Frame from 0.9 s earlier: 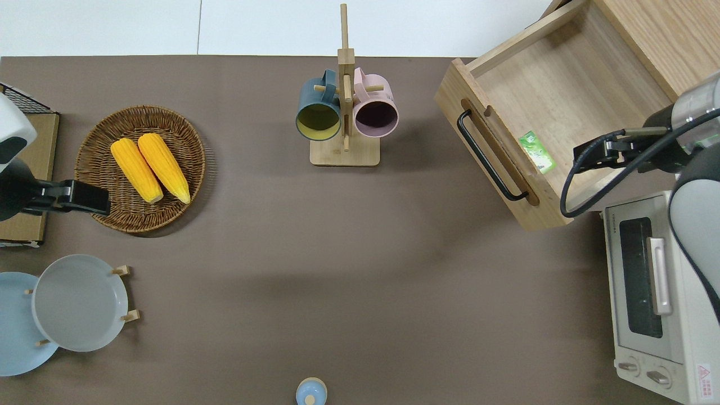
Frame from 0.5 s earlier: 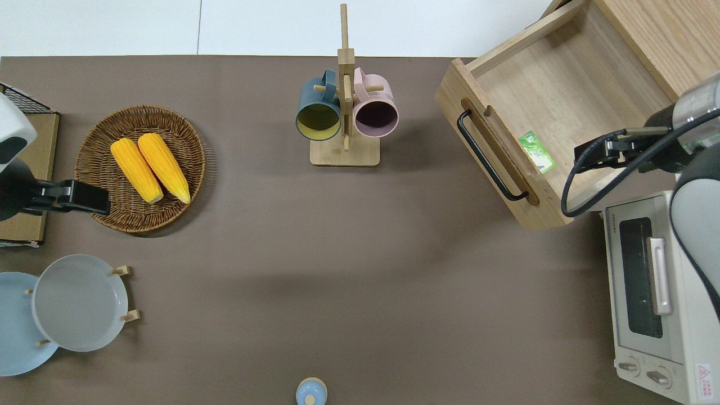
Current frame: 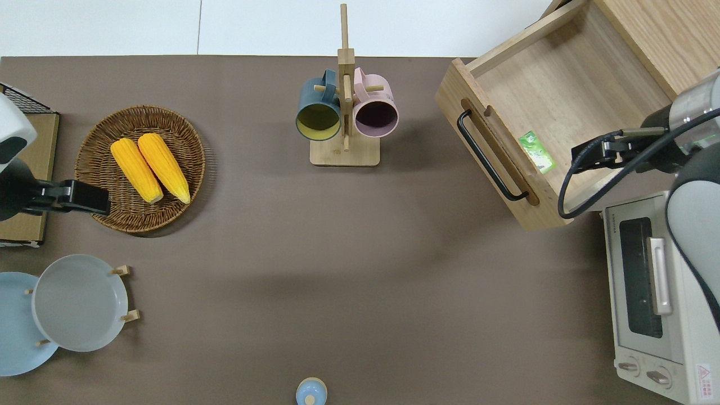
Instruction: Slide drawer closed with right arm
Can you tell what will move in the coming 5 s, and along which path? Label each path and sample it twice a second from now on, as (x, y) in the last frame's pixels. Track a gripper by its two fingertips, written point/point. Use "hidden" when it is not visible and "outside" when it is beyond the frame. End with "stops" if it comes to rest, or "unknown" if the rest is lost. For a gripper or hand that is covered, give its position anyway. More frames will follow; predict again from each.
right gripper: (573, 151)/(575, 166) (565, 152)/(567, 168) (566, 152)/(568, 168) (582, 184)/(583, 199) (591, 189)/(593, 205) (584, 192)/(585, 209) (549, 197)/(551, 213) (483, 190)/(487, 206) (449, 183)/(454, 199) (464, 169)/(471, 183) (500, 151)/(509, 164)

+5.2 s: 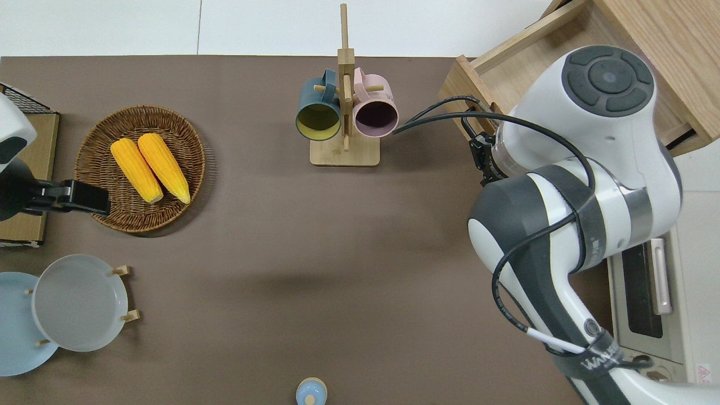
wooden drawer with black handle: (573, 107) (593, 95) (615, 81) (640, 66) (656, 57) (668, 50) (679, 43) stops
right gripper: (504, 149)/(513, 162) (523, 136)/(532, 149) (545, 121)/(554, 135) (570, 107)/(579, 121) (586, 100)/(595, 113) (600, 94)/(609, 108) (613, 89)/(622, 103) (599, 93)/(608, 106) (576, 99)/(585, 113) (535, 130)/(542, 147) (525, 148)/(530, 165)

